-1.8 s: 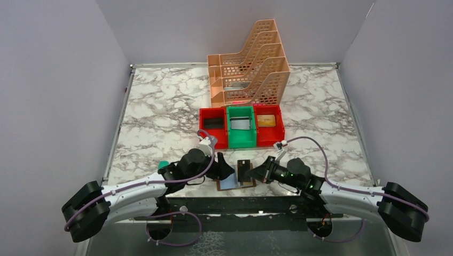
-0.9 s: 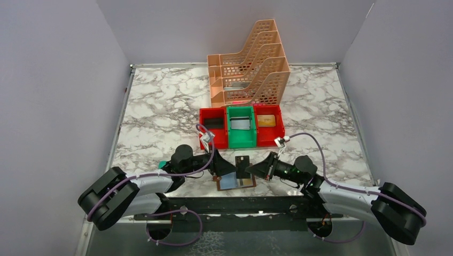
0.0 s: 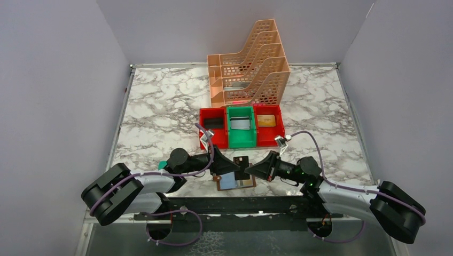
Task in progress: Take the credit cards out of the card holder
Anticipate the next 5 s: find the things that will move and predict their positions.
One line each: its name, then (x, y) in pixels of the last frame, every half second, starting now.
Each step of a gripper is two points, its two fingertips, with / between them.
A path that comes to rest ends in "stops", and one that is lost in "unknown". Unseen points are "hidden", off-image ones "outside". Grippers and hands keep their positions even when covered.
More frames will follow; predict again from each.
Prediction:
black credit card: (241, 168) (240, 167) (233, 155) hidden hidden hidden hidden hidden hidden hidden hidden
robot's left gripper: (240, 167)/(240, 167) (240, 167)/(240, 167) (234, 159)/(234, 159) (214, 138)/(214, 138) (213, 130)/(213, 130) (211, 123)/(211, 123) (210, 119)/(211, 120) (210, 119)/(211, 121) (210, 119)/(212, 123) (211, 121)/(213, 126) (211, 119)/(215, 128)
robot's right gripper: (245, 169)/(245, 169) (245, 170)/(246, 169) (249, 167)/(252, 167) (254, 164)/(260, 165) (255, 163)/(262, 165) (260, 160)/(266, 162) (263, 161)/(270, 163) stops

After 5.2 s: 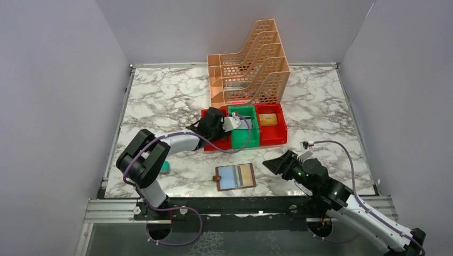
robot's left gripper: (211, 119)/(216, 131) (208, 112)/(220, 127) (209, 127)/(225, 138) (220, 155)/(230, 160) (232, 174)/(240, 178) (237, 177)/(241, 178) (234, 171)/(240, 173) (232, 171)/(240, 174) (235, 173)/(239, 174) (236, 175)/(236, 175) (234, 176)/(234, 176)
robot's right gripper: (264, 162)/(271, 165) (261, 165)/(269, 168) (255, 169)/(266, 174) (249, 169)/(256, 171) (246, 173)/(251, 174) (248, 175)/(250, 176) (248, 176)/(250, 176) (246, 172)/(248, 173) (246, 175)/(247, 175) (247, 175)/(248, 175) (249, 175)/(250, 175)

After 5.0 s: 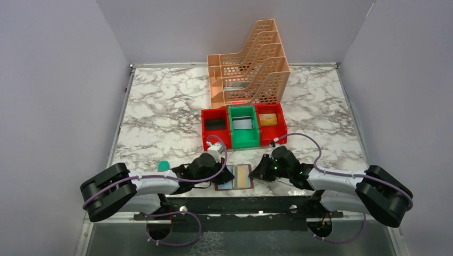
robot's right gripper: (250, 175)/(251, 175) (243, 173)/(245, 174) (244, 175)/(246, 176) (244, 177)/(246, 178) (242, 176)/(245, 177) (243, 181)/(247, 181) (244, 180)/(246, 180) (242, 177)/(245, 178) stops

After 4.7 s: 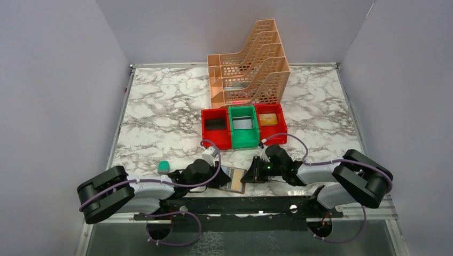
gold credit card: (236, 180) (235, 180) (234, 180) (233, 180) (232, 179) (231, 178) (229, 176) (228, 176) (228, 177) (228, 177) (225, 176)
robot's left gripper: (230, 178)/(231, 179) (229, 178)/(229, 178) (227, 179)/(227, 179) (226, 179)/(226, 179) (226, 178)/(226, 178) (223, 177)/(223, 177) (221, 174)/(221, 174) (218, 174)/(218, 174) (221, 175)/(221, 175) (221, 175)/(221, 175) (217, 174)/(217, 174)
robot's right gripper: (241, 180)/(243, 180) (242, 179)/(242, 179) (243, 177)/(243, 177) (238, 173)/(241, 173) (235, 179)/(237, 179) (234, 177)/(235, 177) (233, 174)/(234, 175) stops

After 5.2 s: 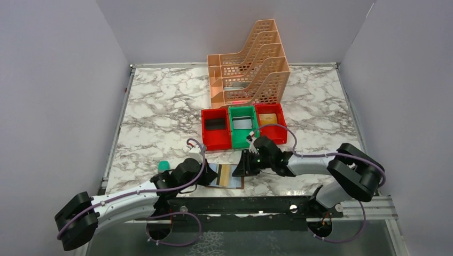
gold credit card: (224, 175) (224, 175) (222, 173) (221, 171) (219, 170) (218, 169) (218, 169) (219, 167) (224, 158) (232, 153) (236, 158)
robot's left gripper: (217, 174)/(217, 174) (217, 174)/(217, 174) (218, 176)/(221, 177) (220, 175)/(220, 175) (217, 172)/(217, 172) (216, 171)/(216, 171) (215, 171)/(215, 171) (216, 169)/(216, 169) (221, 161)/(221, 161) (230, 155)/(230, 155) (232, 160)/(232, 160)
robot's right gripper: (233, 174)/(236, 175) (228, 176)/(231, 176) (226, 176)/(228, 177) (227, 175)/(230, 176) (234, 172)/(238, 172) (226, 177)/(229, 177) (227, 175)/(231, 175) (228, 176)/(232, 176) (242, 157)/(252, 155) (253, 156)/(263, 156) (247, 162)/(250, 160)

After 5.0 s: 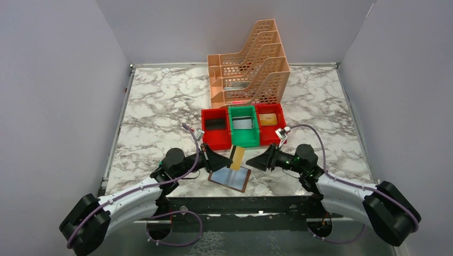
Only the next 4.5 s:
gold credit card: (236, 158) (239, 158) (239, 157) (238, 157) (239, 157) (246, 149) (264, 129) (267, 121) hidden (266, 115)
robot's left gripper: (232, 160)/(232, 160) (234, 160)/(234, 160) (235, 159)/(235, 159) (234, 161)/(234, 161) (234, 161)/(234, 161) (228, 163)/(232, 165) (213, 151)/(227, 155) (199, 151)/(216, 152) (199, 151)/(216, 153) (204, 154)/(220, 157)
robot's right gripper: (247, 162)/(250, 160) (245, 162)/(246, 159) (241, 161)/(241, 160) (240, 160)/(240, 159) (239, 159)/(239, 159) (247, 149)/(247, 149) (269, 128)/(269, 128) (273, 118)/(273, 118) (270, 118)/(270, 118) (269, 116)/(269, 116)

